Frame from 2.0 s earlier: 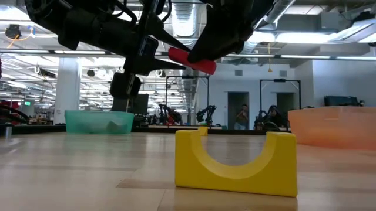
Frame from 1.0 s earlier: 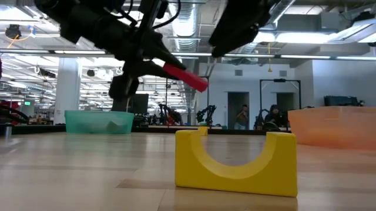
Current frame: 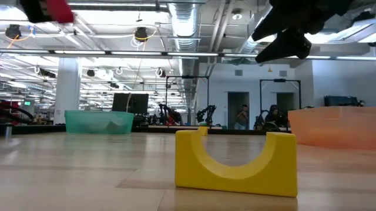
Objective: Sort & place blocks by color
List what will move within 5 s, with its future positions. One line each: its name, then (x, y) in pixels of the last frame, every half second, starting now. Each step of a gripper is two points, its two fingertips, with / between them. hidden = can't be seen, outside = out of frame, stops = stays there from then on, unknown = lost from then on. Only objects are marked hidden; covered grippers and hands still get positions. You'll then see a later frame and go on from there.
robot's left gripper: (54, 2)/outside outside outside outside outside (109, 44)/(113, 23) (158, 88)/(166, 78) (177, 100)/(185, 99) (190, 99)/(198, 94) (142, 59)/(143, 50) (125, 46)/(121, 28)
robot's right gripper: (253, 41)/(257, 61) (250, 37)/(254, 59) (246, 40)/(252, 61) (244, 41)/(251, 61) (246, 40)/(251, 62) (243, 41)/(253, 64) (237, 45)/(252, 69) (245, 39)/(261, 67) (270, 27)/(280, 62) (313, 28)/(281, 63) (313, 15)/(264, 64)

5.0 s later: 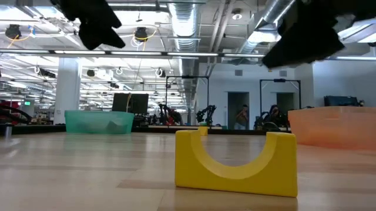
yellow arch block: (236, 164) (236, 164) (236, 162) (275, 95) (295, 33) (258, 13) (231, 23) (224, 29) (225, 28) (225, 33) (238, 51)
robot's left gripper: (125, 46)/(121, 28) (122, 47)/(114, 28) (130, 41)/(125, 22) (138, 30)/(136, 8) (185, 20)/outside (220, 27)/outside (227, 35)/outside (225, 40)/(231, 5) (226, 33)/(229, 18) (226, 37)/(229, 22) (222, 67)/(227, 54)
robot's right gripper: (313, 15)/(264, 64) (245, 148)/(241, 143) (279, 190)/(266, 169) (307, 124)/(295, 124) (310, 36)/(308, 45) (272, 14)/(273, 25) (245, 25)/(246, 35) (237, 32)/(239, 40) (238, 33)/(239, 40) (241, 20)/(242, 39) (284, 7)/(282, 31)

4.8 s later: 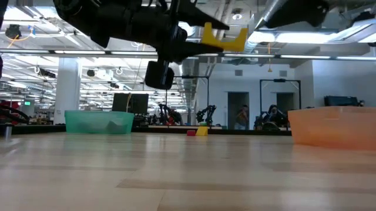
yellow arch block: (224, 39) (259, 70) (317, 79) (335, 88) hidden hidden hidden hidden hidden hidden hidden
red rectangular block: (191, 133) (191, 133) (191, 133) (191, 133) (191, 133) (191, 133) (191, 133) (188, 133) (179, 133) (173, 133) (172, 129)
robot's left gripper: (224, 48)/(228, 33) (254, 74)/(261, 64) (323, 84)/(331, 77) (329, 90)/(350, 82) (252, 67)/(265, 64) (199, 78)/(208, 77) (179, 113)/(191, 111) (182, 128)/(195, 124) (172, 131)/(186, 131) (165, 132)/(175, 132) (166, 133)/(169, 133)
robot's right gripper: (264, 0)/(263, 28) (304, 15)/(299, 34) outside/(324, 21) outside/(325, 21) (324, 0)/(318, 20) (299, 37)/(301, 48) (255, 63)/(267, 74) (251, 78)/(263, 88) (254, 75)/(264, 86) (260, 72)/(268, 84) (262, 69)/(270, 82)

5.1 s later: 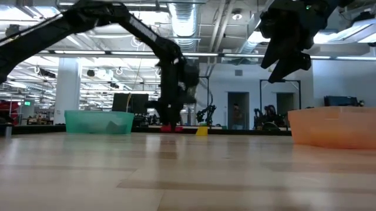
red rectangular block: (172, 128) (135, 55) hidden hidden hidden hidden hidden hidden hidden hidden hidden
robot's left gripper: (167, 128)/(170, 129) (147, 52)/(149, 50) outside outside outside (45, 57)/(61, 29) (155, 78)/(159, 65) (193, 103)/(192, 104) (190, 128)/(204, 126) (194, 129)/(208, 128) (191, 133)/(205, 132)
robot's right gripper: (263, 68)/(270, 82) (262, 62)/(268, 77) (238, 50)/(242, 65) (235, 54)/(239, 69) (235, 54)/(239, 68) (235, 53)/(239, 68) (241, 60)/(249, 76) (265, 76)/(275, 89) (263, 78)/(275, 91) (268, 78)/(277, 91) (266, 77)/(275, 90)

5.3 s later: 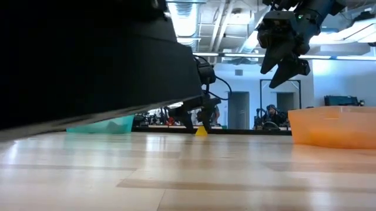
yellow triangular block: (201, 131) (196, 131) (183, 131) (180, 131) (176, 131) (173, 131) (164, 112) (154, 93) (160, 77) (231, 70) (274, 66)
robot's left gripper: (193, 133)/(206, 131) (188, 133)/(201, 129) (174, 134)/(185, 132) (171, 134)/(181, 133) (167, 134)/(177, 133) (168, 134)/(175, 134) (173, 134)/(177, 133) (171, 108)/(175, 107) (149, 80)/(153, 78) (222, 45)/(224, 37) (306, 73)/(313, 68)
robot's right gripper: (262, 74)/(271, 87) (258, 74)/(268, 88) (257, 73)/(267, 87) (257, 73)/(267, 87) (246, 67)/(255, 82) (246, 67)/(255, 83) (247, 66)/(255, 82) (247, 66)/(255, 82) (246, 63)/(254, 79) (271, 30)/(279, 50) outside/(282, 16)

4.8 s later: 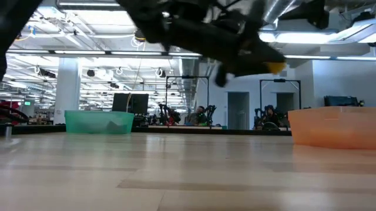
robot's left gripper: (274, 68)/(280, 62) (331, 88)/(338, 85) (309, 84)/(329, 71) (230, 52)/(241, 39) (153, 38)/(159, 26) (110, 29)/(110, 27) (105, 31)/(105, 31) (100, 42)/(100, 42) (103, 45)/(103, 45) (105, 58)/(105, 58) (106, 59)/(106, 59)
robot's right gripper: outside/(278, 23) outside/(285, 13) outside/(285, 15) outside/(289, 17) outside/(270, 10) (247, 9)/(250, 21) (256, 21)/(256, 22) (281, 44)/(281, 44) (289, 65)/(289, 65) (292, 73)/(291, 73) (292, 75)/(291, 76)

